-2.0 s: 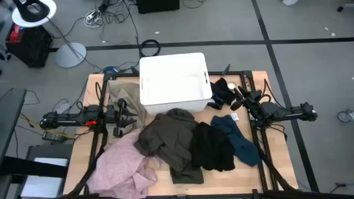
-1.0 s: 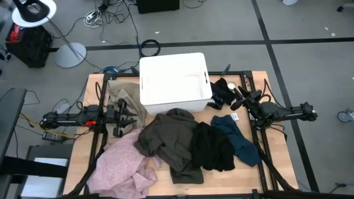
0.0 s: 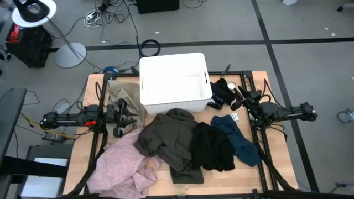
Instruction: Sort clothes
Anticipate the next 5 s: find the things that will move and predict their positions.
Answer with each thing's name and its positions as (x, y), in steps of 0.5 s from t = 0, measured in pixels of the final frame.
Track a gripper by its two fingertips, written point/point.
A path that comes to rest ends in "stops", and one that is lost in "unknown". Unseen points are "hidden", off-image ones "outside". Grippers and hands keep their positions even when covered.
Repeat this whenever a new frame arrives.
robot's right gripper: (234, 88)/(238, 86) (234, 88)/(238, 86) (234, 88)/(238, 86) (234, 88)/(238, 86) (234, 88)/(238, 86) (234, 88)/(238, 86) (234, 88)/(238, 86) (234, 88)/(238, 86) (234, 88)/(238, 86) (234, 88)/(238, 86) (228, 94)/(231, 91)

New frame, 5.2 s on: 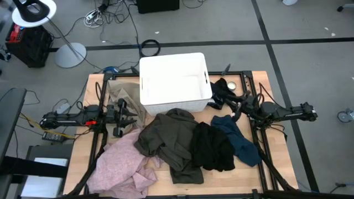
small black garment with white label: (221, 93) (221, 93) (221, 93) (221, 93) (221, 93) (221, 93) (221, 93) (222, 94) (223, 94) (224, 94) (224, 85)
robot's right gripper: (224, 100)/(226, 96) (222, 109)/(223, 105) (224, 108)/(225, 103) (230, 90)/(231, 88) (227, 85)/(228, 84) (226, 87)/(227, 86) (221, 95)/(220, 88) (214, 97)/(212, 90) (214, 99)/(214, 93) (220, 95)/(220, 94) (232, 90)/(232, 89)

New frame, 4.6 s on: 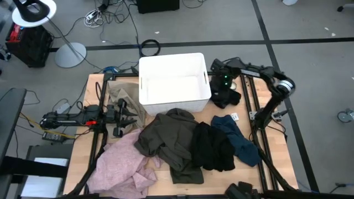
small black garment with white label: (224, 95) (224, 83) (223, 71) (211, 68) (190, 71) (174, 76) (175, 86) (176, 88) stops
robot's right gripper: (222, 92)/(222, 92) (234, 89)/(234, 88) (237, 71)/(238, 70) (207, 55)/(207, 55) (184, 57)/(185, 57) (174, 73)/(175, 72) (174, 82)/(175, 81) (175, 90)/(177, 88) (176, 88)/(180, 84) (182, 74)/(186, 70) (195, 77)/(199, 72)

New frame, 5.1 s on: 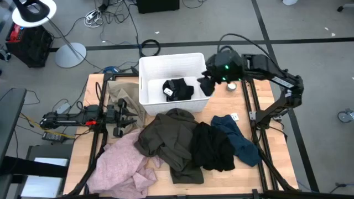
blue garment with tag: (237, 139) (237, 139) (237, 139) (237, 139) (237, 139) (237, 139) (236, 134) (234, 122) (227, 108) (206, 92) (184, 77)
robot's right gripper: (198, 80)/(202, 75) (208, 103)/(212, 97) (227, 121)/(231, 114) (239, 125)/(244, 120) (234, 136)/(238, 131) (230, 139)/(234, 136) (232, 133)/(232, 133) (237, 116)/(237, 116) (232, 100)/(232, 100) (209, 83)/(209, 83) (185, 66)/(186, 66)

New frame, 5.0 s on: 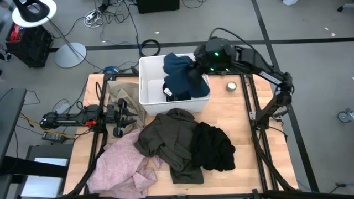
blue garment with tag: (184, 77) (179, 82) (178, 90) stops
robot's right gripper: (185, 66)/(186, 66) (176, 73)/(177, 73) (175, 86)/(175, 86) (177, 96)/(177, 96) (177, 96)/(179, 94) (177, 86)/(180, 82) (185, 76)/(188, 72) (202, 81)/(204, 76) (220, 91)/(222, 85) (226, 107)/(228, 101) (222, 132)/(225, 126)

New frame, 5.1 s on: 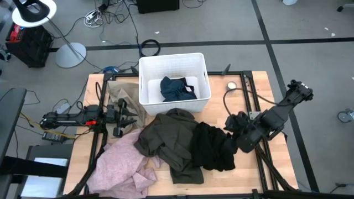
large black garment: (212, 148) (212, 148) (212, 148) (212, 148) (212, 148) (212, 148) (212, 148) (212, 148) (216, 148) (220, 145) (224, 135)
robot's left gripper: (137, 116)/(137, 121) (137, 116)/(137, 121) (137, 116)/(137, 121) (137, 116)/(136, 120) (137, 116)/(136, 120) (134, 109)/(133, 114) (142, 118)/(141, 124) (149, 128)/(149, 133) (144, 134)/(145, 139) (138, 131)/(138, 136) (134, 129)/(134, 133)
robot's right gripper: (221, 135)/(224, 130) (220, 140)/(223, 134) (216, 143)/(219, 138) (215, 143)/(218, 139) (216, 142)/(219, 137) (215, 137)/(219, 133) (212, 142)/(216, 134) (210, 149)/(211, 140) (212, 148)/(213, 146) (223, 140)/(223, 139) (228, 116)/(228, 116)

